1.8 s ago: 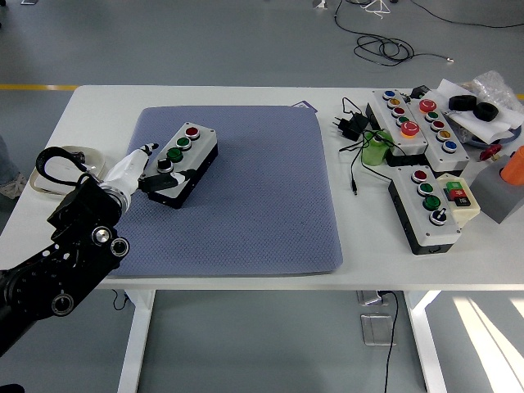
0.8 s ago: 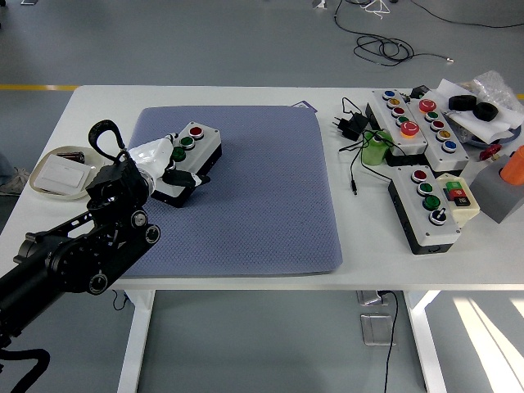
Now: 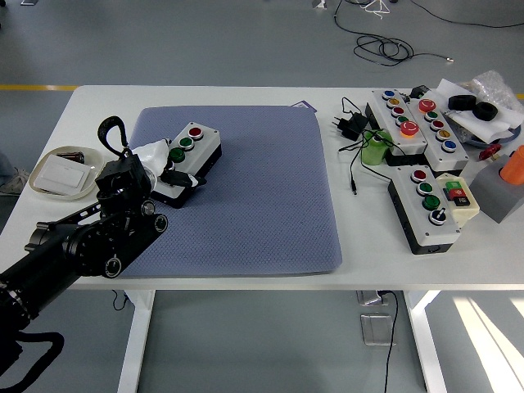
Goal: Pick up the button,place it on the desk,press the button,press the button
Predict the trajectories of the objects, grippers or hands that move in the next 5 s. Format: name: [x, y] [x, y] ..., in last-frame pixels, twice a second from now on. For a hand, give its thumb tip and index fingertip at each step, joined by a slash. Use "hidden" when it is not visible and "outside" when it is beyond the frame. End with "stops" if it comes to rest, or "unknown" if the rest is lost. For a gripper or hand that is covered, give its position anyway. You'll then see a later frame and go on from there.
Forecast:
grey push-button box: [185, 165] [186, 164] [184, 163] [185, 156] [197, 144] [233, 138] [263, 175] [251, 184] [243, 188] [236, 193] [232, 193]
white and black robot hand: [206, 182]/[173, 141] [200, 184]/[172, 143] [189, 186]/[168, 143] [189, 178]/[169, 136] [201, 162]/[179, 122] [233, 158]/[216, 112] [256, 198]/[263, 147] [245, 204]/[250, 156] [237, 208]/[242, 161] [229, 213]/[238, 165] [220, 213]/[239, 164]

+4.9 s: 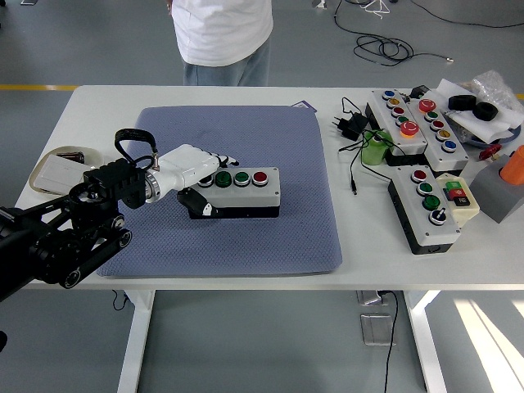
white and black robot hand: [222, 214]/[239, 164] [224, 202]/[240, 143] [226, 183]/[241, 132] [226, 165]/[241, 137] [219, 183]/[243, 162] [227, 193]/[245, 176] [223, 196]/[242, 177] [224, 197]/[242, 178] [240, 188]/[260, 170] [241, 193]/[261, 176] [241, 197]/[260, 178]

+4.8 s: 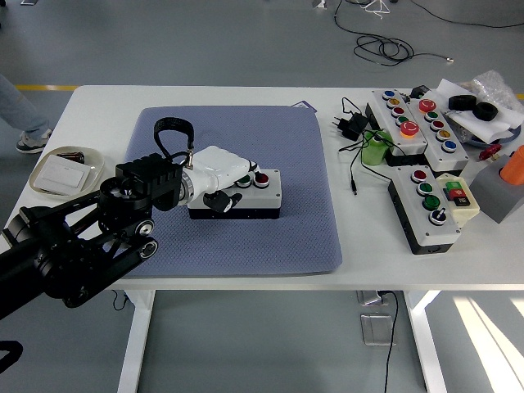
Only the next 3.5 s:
white and black robot hand: [241, 196]/[260, 177] [241, 199]/[260, 179] [242, 160]/[260, 138] [227, 63]/[206, 25] [142, 31]/[155, 49] [118, 47]/[139, 63] [108, 50]/[132, 66] [105, 51]/[126, 67]

